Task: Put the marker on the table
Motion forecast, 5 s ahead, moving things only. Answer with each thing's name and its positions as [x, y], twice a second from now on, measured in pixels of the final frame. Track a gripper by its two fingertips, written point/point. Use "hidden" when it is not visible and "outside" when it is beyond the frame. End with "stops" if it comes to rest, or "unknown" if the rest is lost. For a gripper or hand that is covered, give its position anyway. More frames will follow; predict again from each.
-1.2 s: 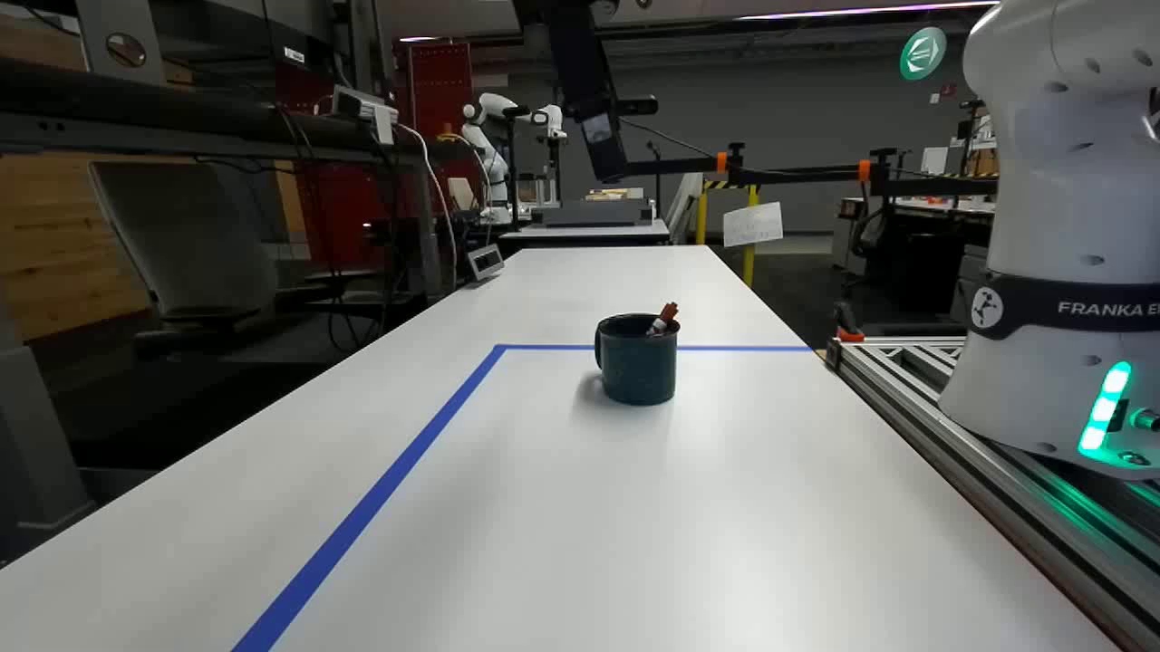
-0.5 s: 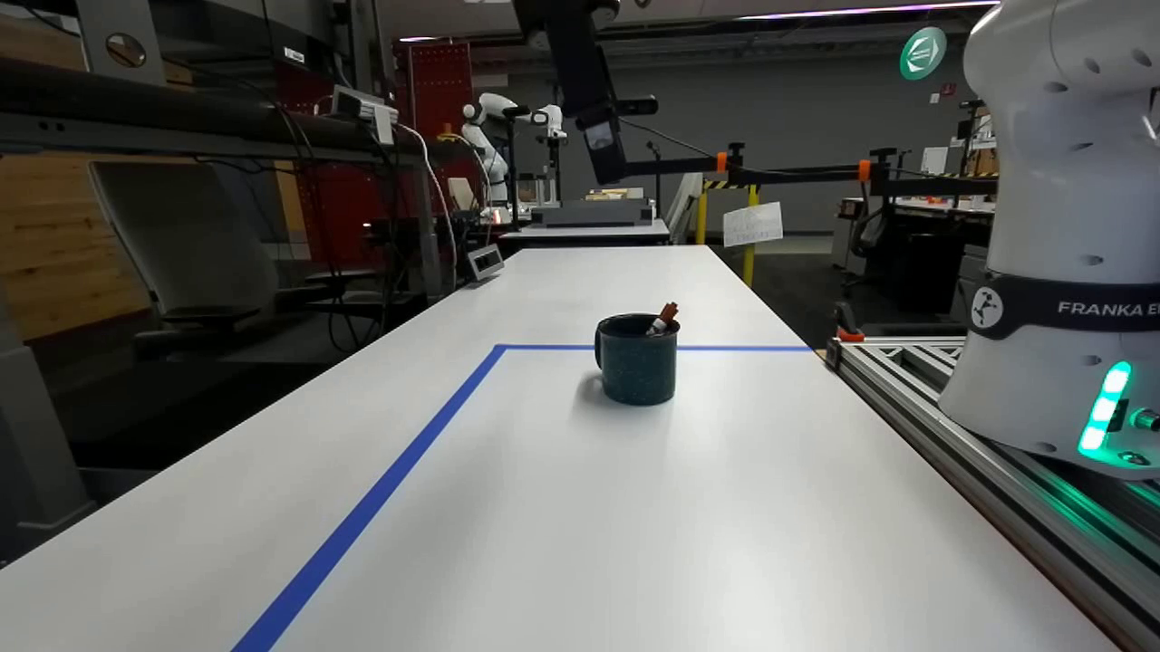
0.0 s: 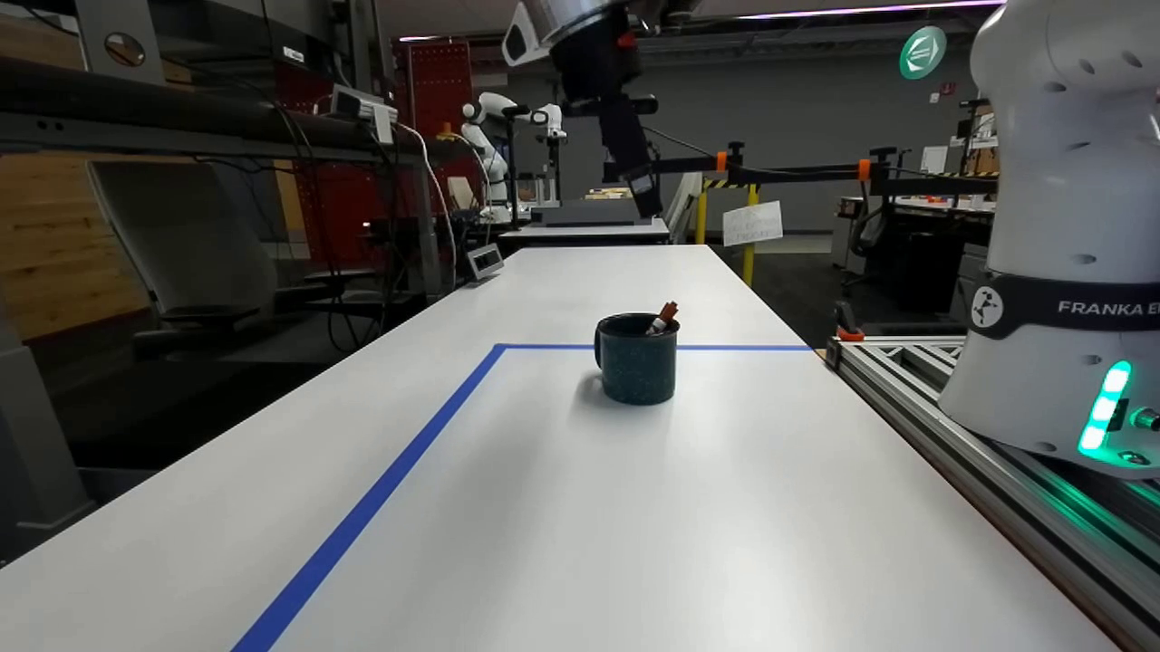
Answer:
marker with red-brown cap: [645, 344] [645, 344] [645, 344] [645, 344] [645, 344] [645, 343] [645, 342] [647, 328] [674, 275] [630, 289] [602, 347]
gripper: [645, 200]/[653, 216] [656, 254]/[683, 258] [657, 263]/[686, 267] [643, 278]/[673, 287] [643, 308]/[665, 319] [645, 321]/[656, 328] [651, 334]/[661, 340] [656, 328]/[662, 331] [682, 275]/[688, 276] [640, 287]/[647, 290] [596, 370]/[604, 376]

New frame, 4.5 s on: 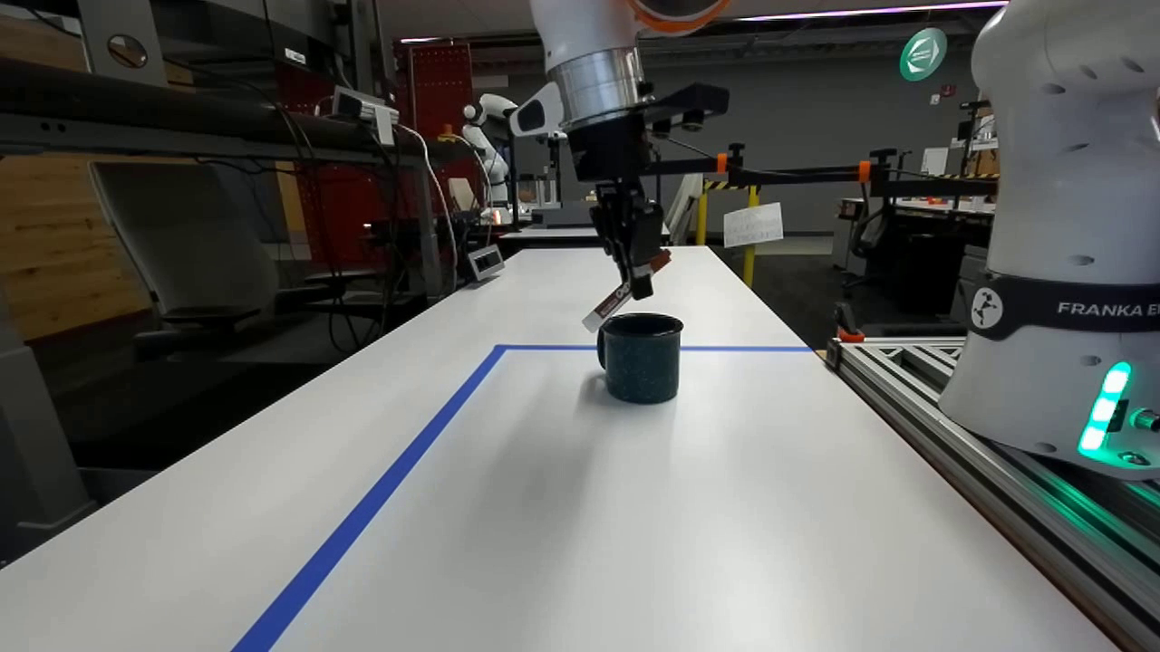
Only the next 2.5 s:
marker with red-brown cap: [627, 290] [600, 351] [573, 413] [566, 414] [559, 415] [552, 406]
gripper: [636, 291]/[643, 294] [595, 375]/[603, 382] [579, 417]/[586, 424] [565, 407]/[581, 429] [572, 310]/[562, 306] [565, 267]/[541, 268]

